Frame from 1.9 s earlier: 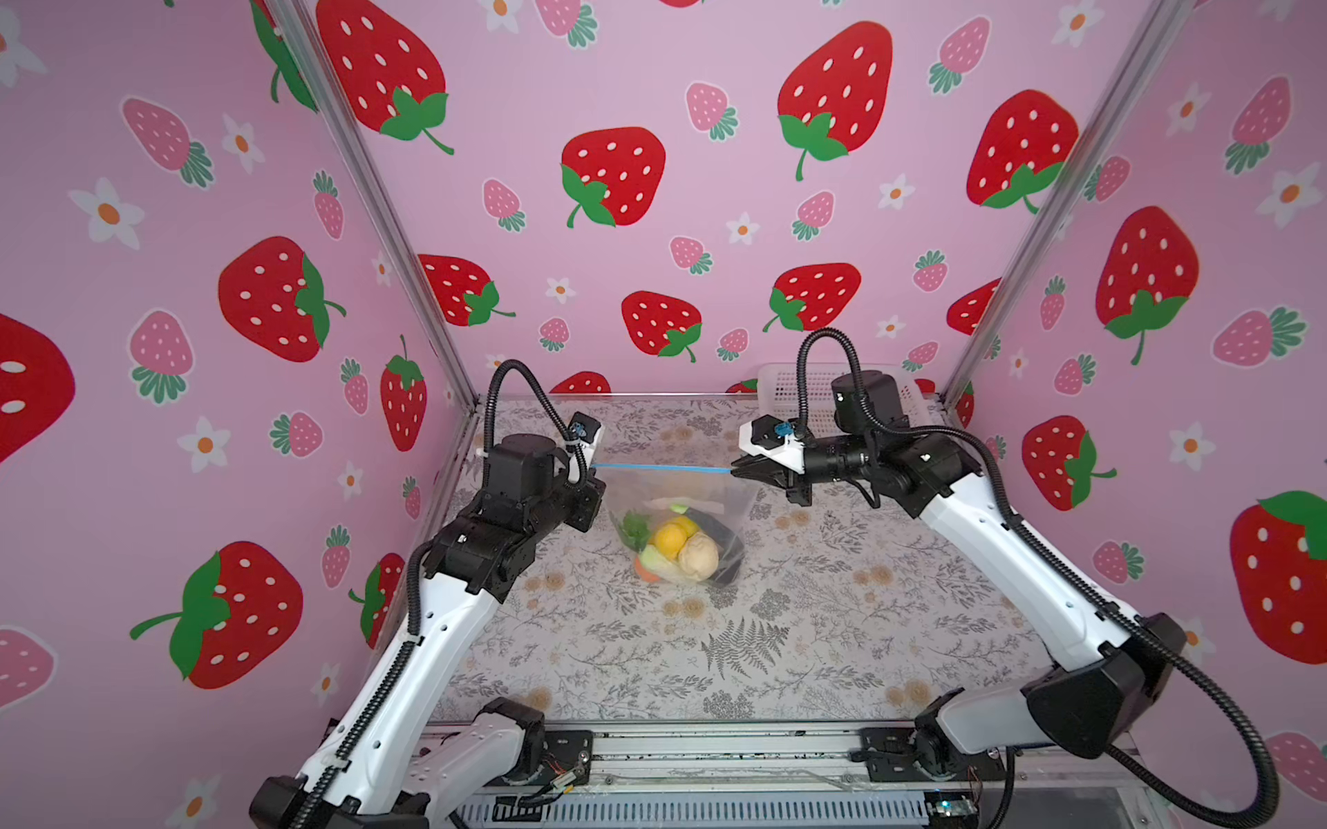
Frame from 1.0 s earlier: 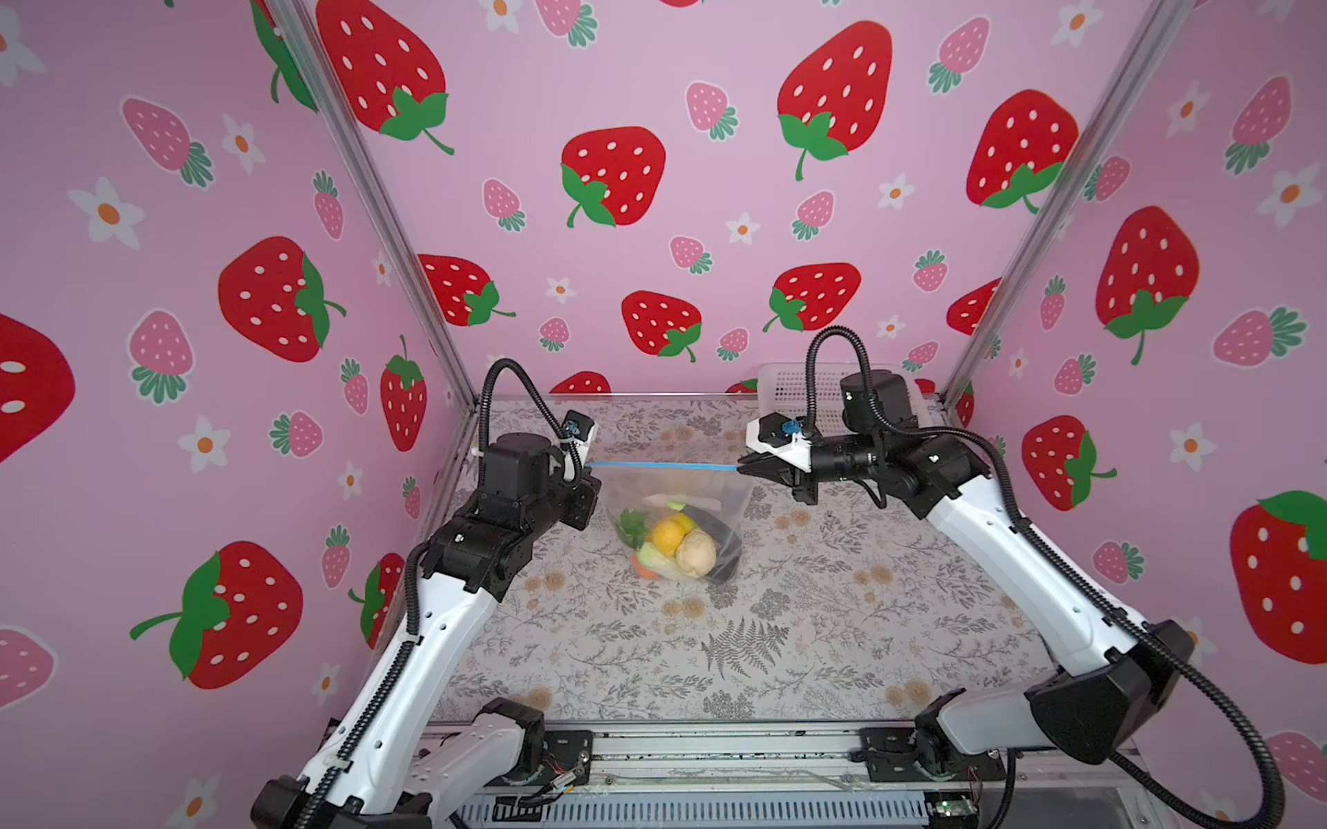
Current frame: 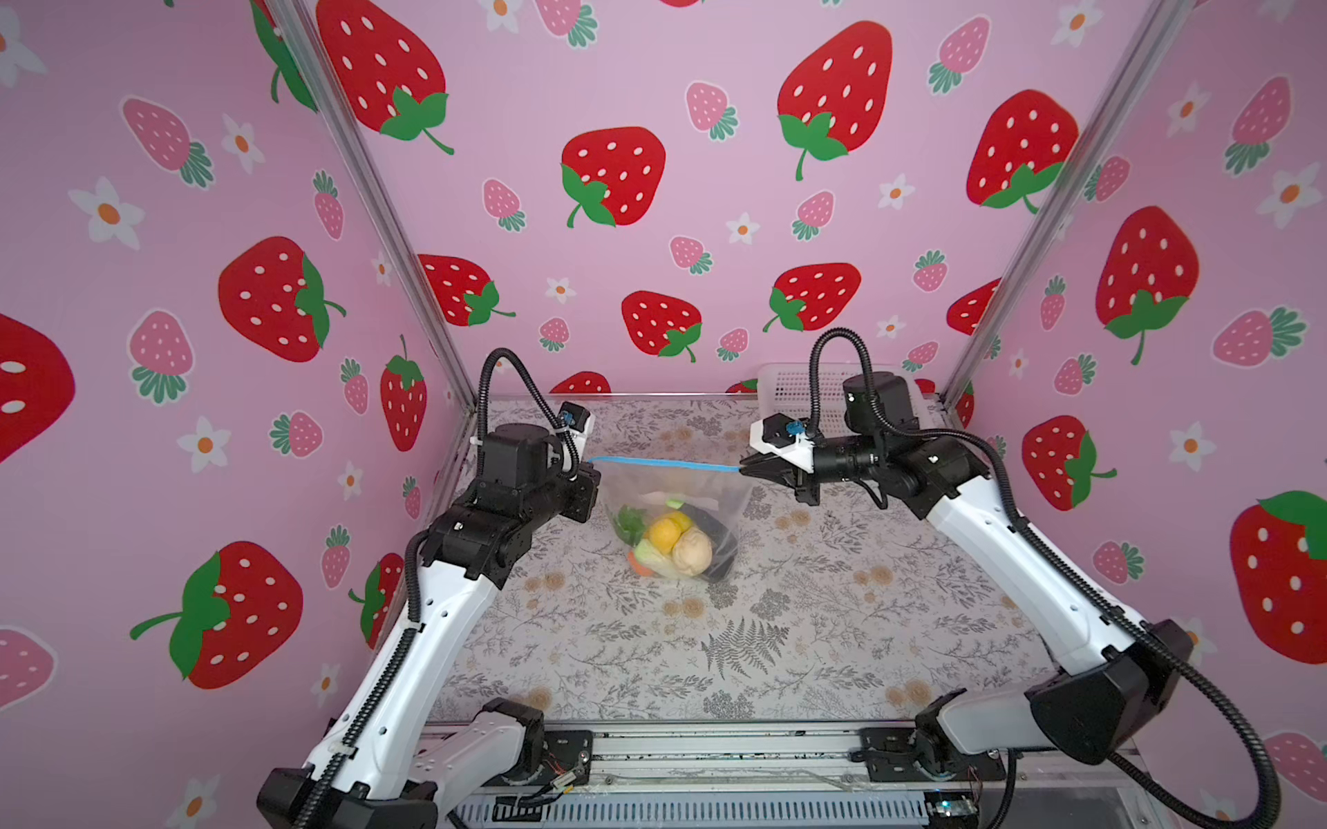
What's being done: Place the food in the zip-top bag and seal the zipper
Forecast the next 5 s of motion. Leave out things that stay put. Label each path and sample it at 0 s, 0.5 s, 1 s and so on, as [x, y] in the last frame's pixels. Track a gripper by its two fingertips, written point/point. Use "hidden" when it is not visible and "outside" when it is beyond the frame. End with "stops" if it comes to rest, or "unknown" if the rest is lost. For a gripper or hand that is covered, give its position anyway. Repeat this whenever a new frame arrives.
clear zip-top bag of food with blue zipper: [674, 520] [671, 521] [665, 528] [659, 540] [647, 563] [644, 608] [658, 591] [663, 570] [660, 549] [657, 533] [652, 522]
robot's left gripper: [590, 466]/[590, 466] [590, 467]/[590, 467] [583, 472]/[584, 472] [573, 484]/[574, 484] [565, 511]/[566, 511] [558, 544]/[558, 544] [588, 521]/[588, 521] [598, 490]/[598, 490] [604, 467]/[605, 467] [607, 464]/[608, 464] [577, 466]/[590, 466]
robot's right gripper: [742, 470]/[743, 466] [742, 469]/[742, 465] [739, 475]/[739, 471] [736, 494]/[737, 489] [726, 533]/[726, 528] [719, 555]/[719, 550] [735, 510]/[735, 506] [732, 489]/[732, 486] [727, 467]/[727, 464] [722, 454]/[722, 451] [720, 439]/[724, 427]

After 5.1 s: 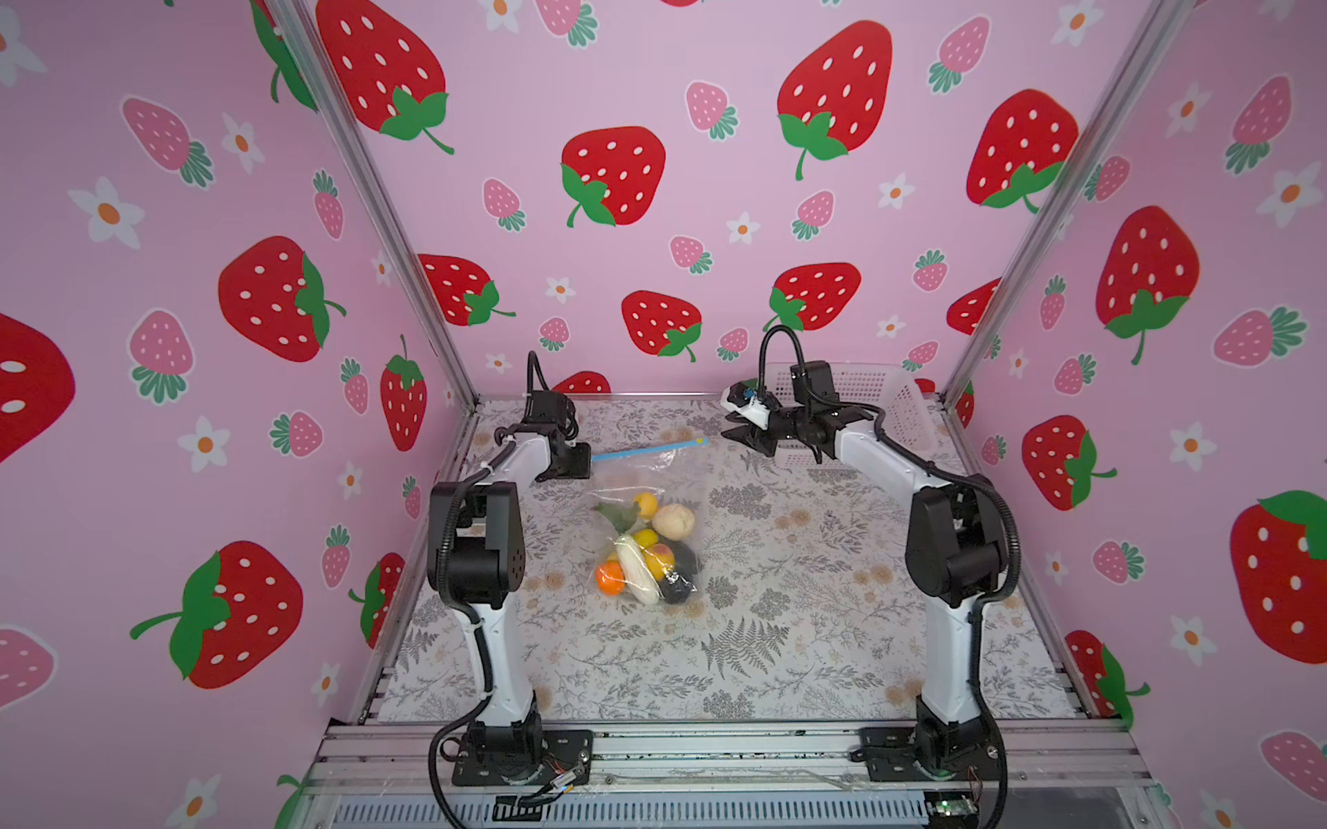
robot's left gripper: [565, 466]/[589, 466] [566, 447]/[611, 443] [602, 515]/[642, 511] [614, 528]/[651, 520] [609, 550]/[645, 540] [611, 527]/[648, 517] [593, 512]/[634, 504] [569, 504]/[617, 498] [544, 515]/[593, 508] [531, 508]/[581, 501] [523, 512]/[571, 502]
robot's right gripper: [720, 434]/[725, 420] [714, 453]/[718, 432] [711, 487]/[714, 465] [713, 483]/[717, 461] [713, 485]/[717, 462] [713, 485]/[717, 463] [717, 483]/[721, 461] [776, 500]/[796, 482] [856, 506]/[888, 501] [885, 518]/[917, 520] [892, 498]/[932, 504]

